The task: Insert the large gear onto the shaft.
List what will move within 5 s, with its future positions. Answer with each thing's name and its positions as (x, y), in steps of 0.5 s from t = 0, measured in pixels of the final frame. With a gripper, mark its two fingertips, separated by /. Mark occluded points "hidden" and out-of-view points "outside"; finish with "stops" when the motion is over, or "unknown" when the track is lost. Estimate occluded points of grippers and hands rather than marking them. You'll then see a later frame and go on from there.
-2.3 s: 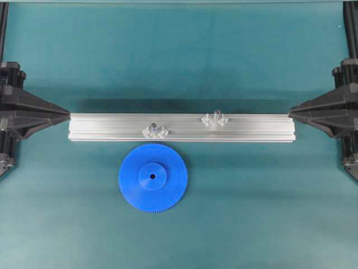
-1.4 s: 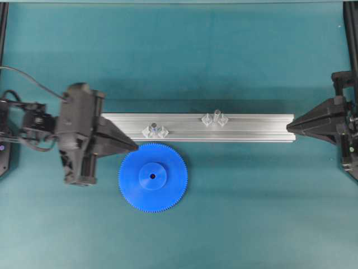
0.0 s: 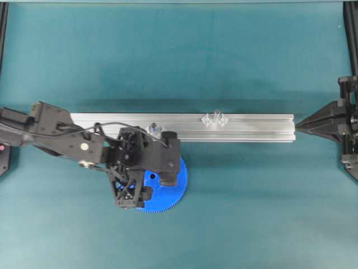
robot's left gripper: (157, 159)/(155, 194) (159, 160)/(156, 195) (160, 159)/(158, 193) (155, 157)/(153, 191) (150, 156)/(145, 190) (153, 158)/(148, 192) (154, 161)/(150, 196) (154, 162)/(150, 197) (154, 163)/(150, 198) (153, 165)/(148, 200) (152, 165)/(147, 200)

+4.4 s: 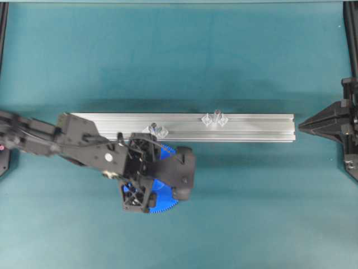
large blue gear: (153, 178) (152, 179) (152, 181) (161, 173) (176, 158) (191, 143) (202, 132) (214, 120) (216, 113) stops
robot's left gripper: (154, 163)/(150, 199) (152, 165)/(147, 200) (153, 167)/(147, 198) (154, 172)/(146, 202) (172, 159)/(163, 190) (197, 125)/(188, 158) (216, 105)/(206, 139) (226, 102)/(216, 133) (227, 93)/(218, 124) (232, 92)/(223, 123) (225, 92)/(215, 123)

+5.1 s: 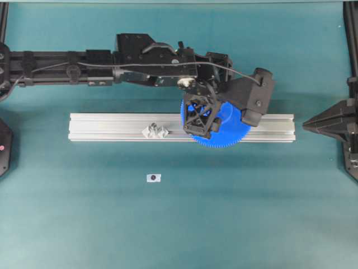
large blue gear: (216, 112) (219, 109) (222, 107) (220, 112) (218, 114) stops
robot's left gripper: (227, 92)/(217, 122) (229, 92)/(220, 123) (236, 89)/(226, 123) (234, 96)/(223, 129) (224, 101)/(214, 133) (220, 97)/(209, 129) (214, 95)/(204, 127) (224, 92)/(214, 124) (227, 91)/(217, 124) (229, 92)/(219, 124) (230, 93)/(221, 124)

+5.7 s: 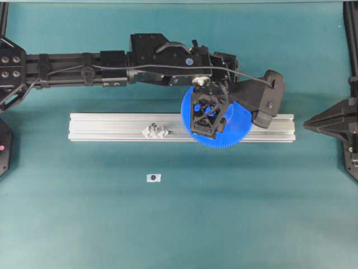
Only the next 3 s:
robot's left gripper: (231, 93)/(221, 123) (231, 92)/(221, 124) (228, 90)/(218, 125) (226, 89)/(217, 125) (210, 85)/(203, 122) (198, 91)/(192, 130) (190, 93)/(187, 132)

